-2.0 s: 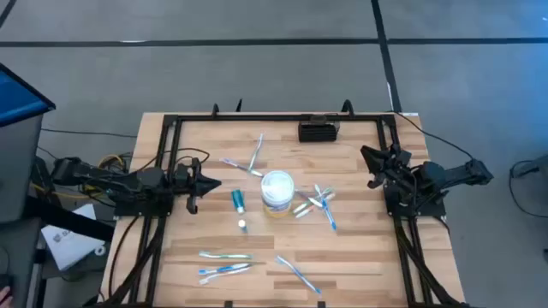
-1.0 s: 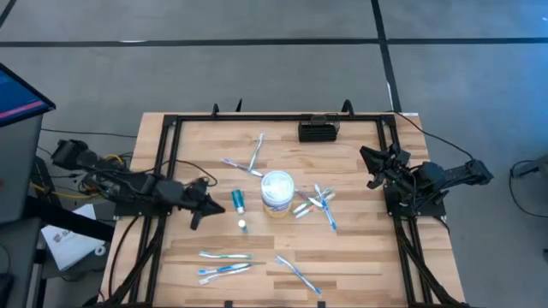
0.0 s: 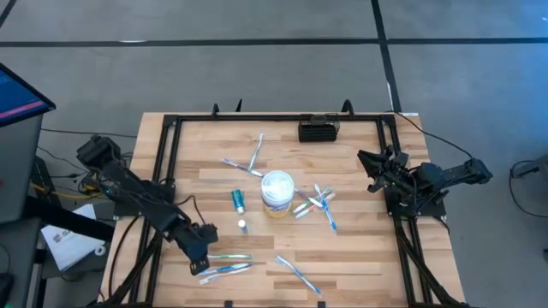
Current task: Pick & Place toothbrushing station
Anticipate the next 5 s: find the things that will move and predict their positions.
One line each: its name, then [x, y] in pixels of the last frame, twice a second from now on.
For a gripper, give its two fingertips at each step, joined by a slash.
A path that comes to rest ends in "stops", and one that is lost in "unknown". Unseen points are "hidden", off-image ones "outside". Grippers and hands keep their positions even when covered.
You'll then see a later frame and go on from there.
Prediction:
green and white toothbrush: [225, 255] [225, 255] [225, 255] [225, 255] [224, 254] [225, 243] [226, 252] [247, 227] [250, 224] [251, 222] [253, 218]
robot's left gripper: [206, 260]/[206, 260] [207, 257]/[208, 259] [210, 252]/[211, 258] [208, 252]/[209, 260] [206, 251]/[207, 258] [210, 251]/[210, 251] [217, 259]/[217, 260] [237, 240]/[237, 240] [239, 237]/[239, 237] stops
robot's right gripper: [358, 154]/[359, 151] [358, 154]/[359, 151] [358, 154]/[359, 151] [358, 154]/[359, 151] [359, 154]/[359, 151] [359, 154]/[359, 151] [357, 160]/[358, 157] [338, 176]/[339, 172] [302, 197]/[302, 195] [275, 214]/[275, 214] [256, 225]/[256, 224]

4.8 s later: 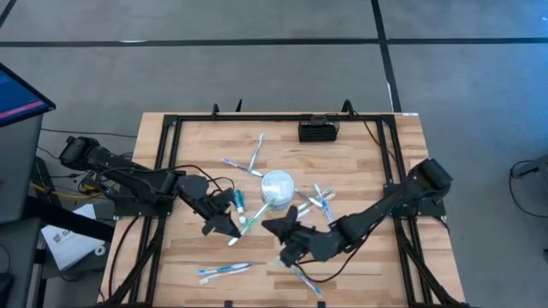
green and white toothbrush: [252, 222] [255, 213] [257, 208] [258, 203] [259, 203] [260, 204] [261, 197] [273, 175] [294, 147] [310, 124] [323, 110]
robot's left gripper: [240, 236]/[240, 236] [245, 228]/[245, 228] [248, 224]/[247, 224] [250, 219]/[250, 219] [251, 217]/[251, 217] [252, 215]/[251, 217] [243, 209]/[241, 212] [244, 210]/[241, 214] [247, 203]/[245, 208] [249, 196]/[248, 201] [249, 193]/[248, 198]
robot's right gripper: [262, 223]/[262, 222] [256, 225]/[255, 221] [255, 214]/[253, 211] [253, 212]/[251, 210] [251, 205]/[251, 205] [252, 206]/[252, 205] [258, 198]/[258, 197] [271, 168]/[272, 167] [287, 139]/[287, 138] [303, 118]/[303, 118] [321, 103]/[321, 102]

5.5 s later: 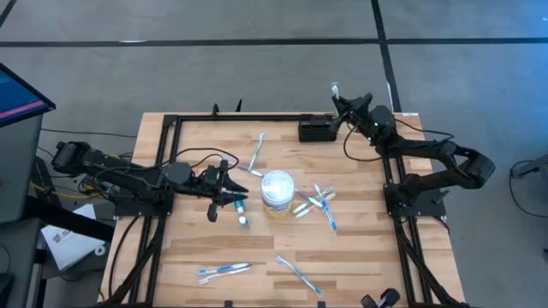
green and white toothbrush: [336, 102] [333, 101] [333, 103] [332, 108] [331, 114] [331, 114] [335, 116] stops
robot's right gripper: [333, 96]/[333, 96] [330, 96]/[330, 96] [327, 100]/[328, 100] [329, 105]/[330, 105] [328, 107]/[330, 106] [325, 108]/[329, 106] [326, 108]/[333, 103] [331, 99]/[338, 95] [331, 101]/[338, 95] [325, 118]/[330, 112] [316, 147]/[318, 140]

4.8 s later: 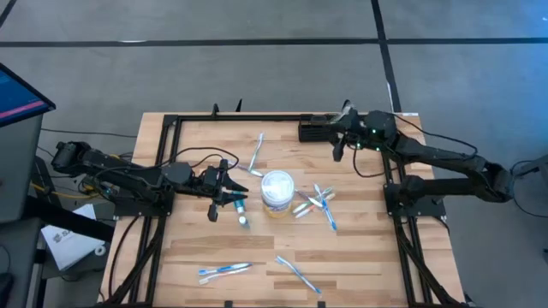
purple and white toothbrush: [303, 195] [303, 195] [303, 195] [303, 195] [303, 195] [303, 195] [303, 195] [302, 196] [301, 193] [299, 189] [297, 184]
robot's right gripper: [318, 134]/[321, 128] [313, 164]/[314, 158] [306, 183]/[307, 177] [305, 192]/[306, 186] [305, 194]/[307, 188] [307, 196]/[308, 190] [303, 194]/[304, 189] [304, 199]/[305, 193] [305, 198]/[306, 193] [305, 200]/[306, 196] [302, 188]/[302, 187]

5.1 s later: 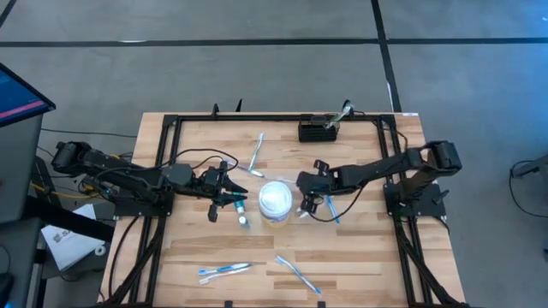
purple and white toothbrush: [297, 183] [293, 164] [290, 161] [288, 166] [287, 169] [288, 170] [288, 170] [287, 170] [288, 171] [287, 174] [283, 177]
robot's left gripper: [248, 192]/[247, 197] [248, 192]/[247, 197] [247, 185]/[246, 190] [258, 179]/[258, 184] [284, 173]/[284, 178] [293, 175]/[292, 181] [298, 171]/[297, 179] [297, 174]/[297, 175] [298, 179]/[298, 180] [291, 177]/[291, 178] [285, 177]/[285, 178]
robot's right gripper: [302, 185]/[302, 184] [296, 164]/[296, 164] [285, 162]/[285, 161] [283, 165]/[283, 164] [284, 169]/[284, 168] [284, 170]/[284, 169] [284, 171]/[284, 170] stops

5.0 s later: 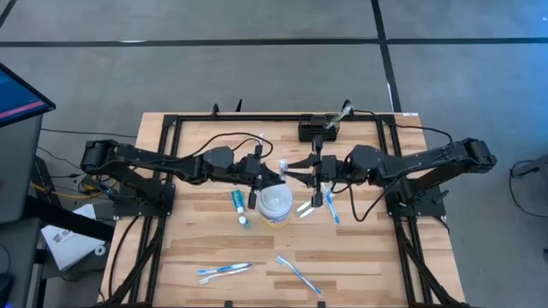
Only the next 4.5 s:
purple and white toothbrush: [283, 177] [283, 171] [283, 169] [283, 169] [283, 169] [283, 169] [284, 166] [287, 148] [296, 127] [309, 107]
robot's left gripper: [285, 177]/[285, 178] [285, 176]/[285, 177] [285, 175]/[285, 176] [285, 175]/[285, 176] [285, 175]/[285, 176] [285, 175]/[285, 176] [284, 172]/[284, 176] [276, 167]/[276, 171] stops
robot's right gripper: [285, 175]/[285, 170] [284, 178]/[285, 164] [290, 166]/[291, 152] [285, 165]/[287, 152] [277, 165]/[279, 153] [278, 159]/[278, 157] [278, 156]/[278, 156] [280, 138]/[280, 138] [291, 111]/[291, 111] [309, 93]/[309, 93]

